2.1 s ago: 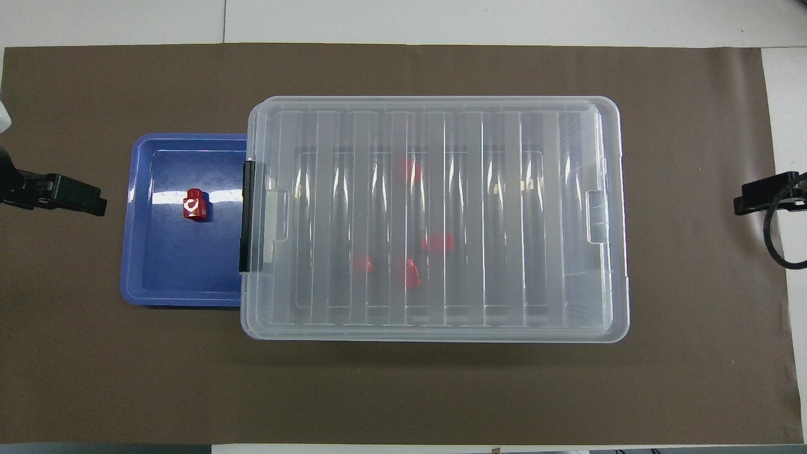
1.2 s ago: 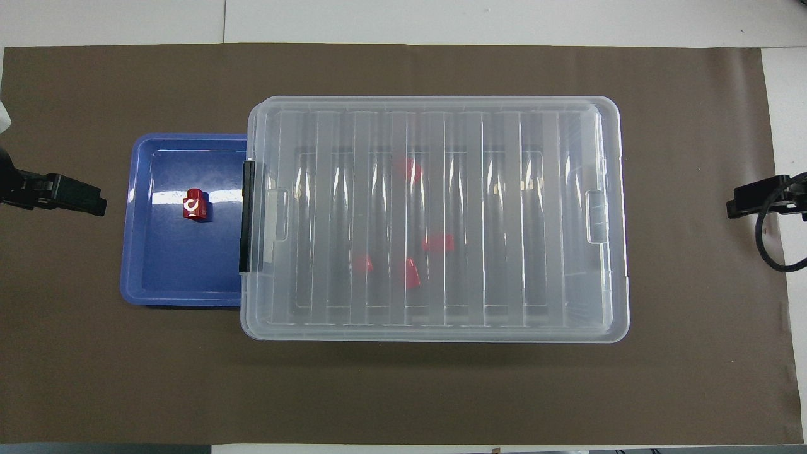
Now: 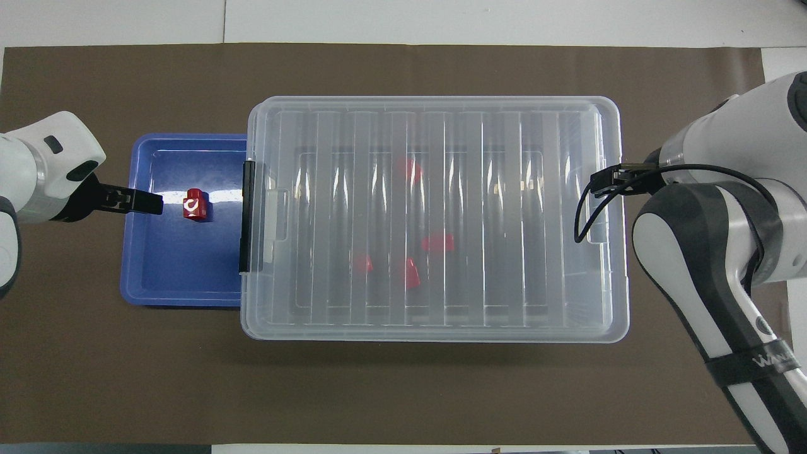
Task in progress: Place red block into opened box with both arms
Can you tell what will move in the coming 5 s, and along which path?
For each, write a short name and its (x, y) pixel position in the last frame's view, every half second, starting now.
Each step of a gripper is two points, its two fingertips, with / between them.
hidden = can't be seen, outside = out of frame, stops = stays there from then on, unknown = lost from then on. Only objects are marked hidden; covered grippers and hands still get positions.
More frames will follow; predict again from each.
red block: (194, 204) (194, 204) (194, 204) (194, 204) (194, 203) (184, 195) (169, 192) (293, 198) hidden hidden (337, 194)
clear ribbed plastic lid: (435, 218) (443, 218) (470, 218) (506, 218) (533, 220) (555, 221) (571, 221) stops
robot's left gripper: (153, 203)/(97, 198) (194, 206)/(146, 203) (206, 205)/(161, 203) (209, 207)/(165, 205) (200, 206)/(182, 205) (193, 200)/(176, 199) (171, 198)/(150, 196) (293, 203)/(272, 203) (338, 200)/(321, 202) (342, 197)/(326, 199) (346, 192)/(322, 195)
robot's right gripper: (655, 192)/(601, 189) (663, 198)/(610, 196) (693, 194)/(641, 195) (728, 193)/(675, 197) (755, 196)/(703, 201) (778, 200)/(726, 207) (793, 202)/(741, 210) (799, 199)/(745, 206) (779, 186)/(717, 190) (781, 204)/(714, 204) (768, 205)/(702, 207)

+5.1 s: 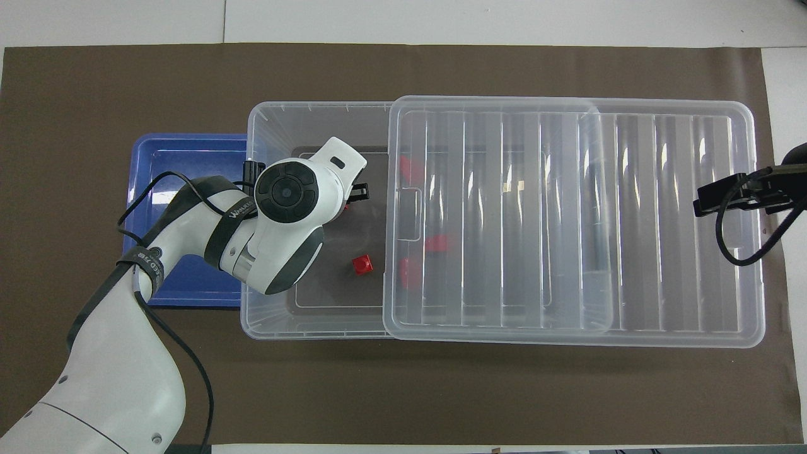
clear ribbed plastic lid: (574, 221) (574, 221) (574, 221) (574, 221) (574, 221) (560, 219) (533, 217) (495, 216) (466, 216) (451, 216) (444, 216)
robot's left gripper: (349, 190)/(318, 195) (330, 185)/(279, 195) (257, 191)/(199, 196) (177, 176)/(115, 180) (117, 180)/(51, 179) (110, 191)/(43, 187) (112, 199)/(46, 195) stops
robot's right gripper: (767, 205)/(701, 207) (787, 201)/(727, 202) outside/(804, 197) outside (780, 202)/(779, 203) (750, 200)/(749, 200) (713, 193)/(713, 193) (676, 190)/(676, 190) (647, 190)/(647, 190) (633, 191)/(633, 191) (628, 191)/(628, 191)

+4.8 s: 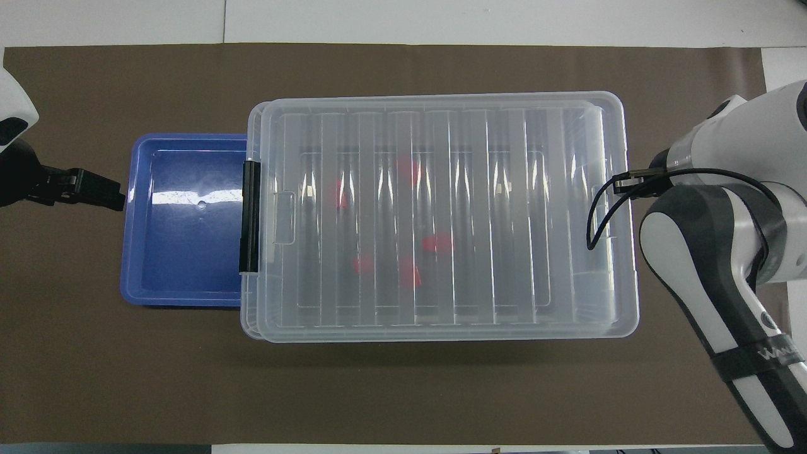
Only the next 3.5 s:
robot's right gripper: (629, 191)/(629, 191) (627, 191)/(627, 191) (622, 192)/(621, 192) (666, 182)/(645, 181) (749, 190)/(687, 182) (778, 201)/(713, 193) (778, 205)/(711, 197) (788, 204)/(721, 195)

